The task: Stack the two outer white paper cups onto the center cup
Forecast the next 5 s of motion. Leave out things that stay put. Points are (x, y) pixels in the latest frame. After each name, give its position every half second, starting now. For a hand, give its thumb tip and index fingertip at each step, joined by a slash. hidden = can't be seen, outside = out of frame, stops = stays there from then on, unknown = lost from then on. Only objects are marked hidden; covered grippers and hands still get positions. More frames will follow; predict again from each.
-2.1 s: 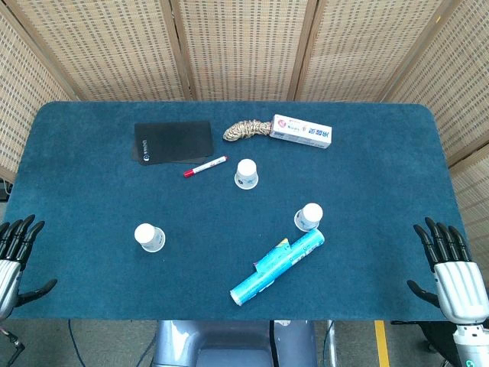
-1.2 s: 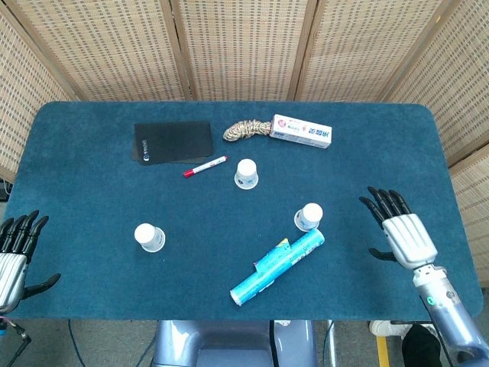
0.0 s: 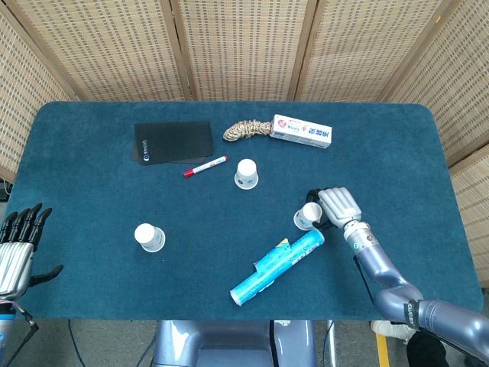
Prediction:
white paper cup: (308, 216) (296, 202) (272, 172) (256, 160) (251, 164) (250, 166) (251, 166) (250, 166) (248, 168) stops
left robot hand: (63, 266)/(51, 209) (61, 264)/(49, 207) (60, 261)/(48, 204) (58, 259)/(45, 201) (56, 257)/(40, 199) (55, 257)/(40, 199) (57, 258)/(43, 201) (56, 258)/(41, 200) (55, 258)/(40, 200) (57, 258)/(43, 200) (70, 255)/(62, 198)
right robot hand: (314, 224)/(307, 201) (302, 210)/(296, 187) (276, 180)/(271, 156) (261, 169)/(255, 140) (257, 175)/(247, 139) (263, 181)/(250, 132) (287, 185)/(278, 145) (284, 187)/(275, 163) (272, 183)/(263, 158) (278, 179)/(266, 146) (339, 202)/(329, 150)

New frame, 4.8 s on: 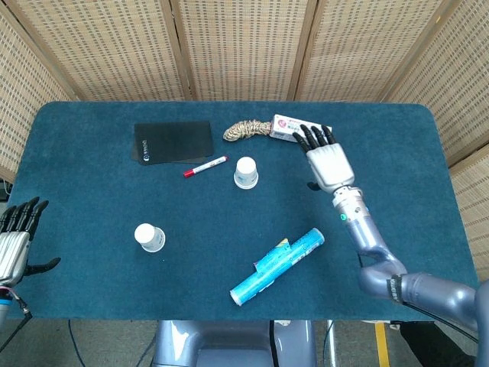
white paper cup: (150, 238) (150, 238) (150, 238) (150, 238) (150, 238) (150, 237) (150, 227) (186, 183) (231, 156) (242, 159) (247, 164)
left robot hand: (60, 258)/(48, 201) (85, 250)/(83, 194) (123, 251)/(141, 201) (146, 252)/(168, 215) (147, 252)/(165, 221) (147, 247)/(156, 227) (147, 237)/(153, 219) (185, 193)/(189, 173) (231, 164)/(234, 144) (242, 166)/(246, 147) (251, 170)/(257, 137)
right robot hand: (308, 184)/(293, 134) (385, 229)/(383, 175) (400, 248)/(404, 194) (408, 254)/(415, 199) (409, 253)/(417, 198) (409, 252)/(418, 197) (409, 252)/(418, 197) (411, 251)/(423, 196) (416, 248)/(431, 192) (421, 246)/(437, 190) (424, 245)/(441, 190)

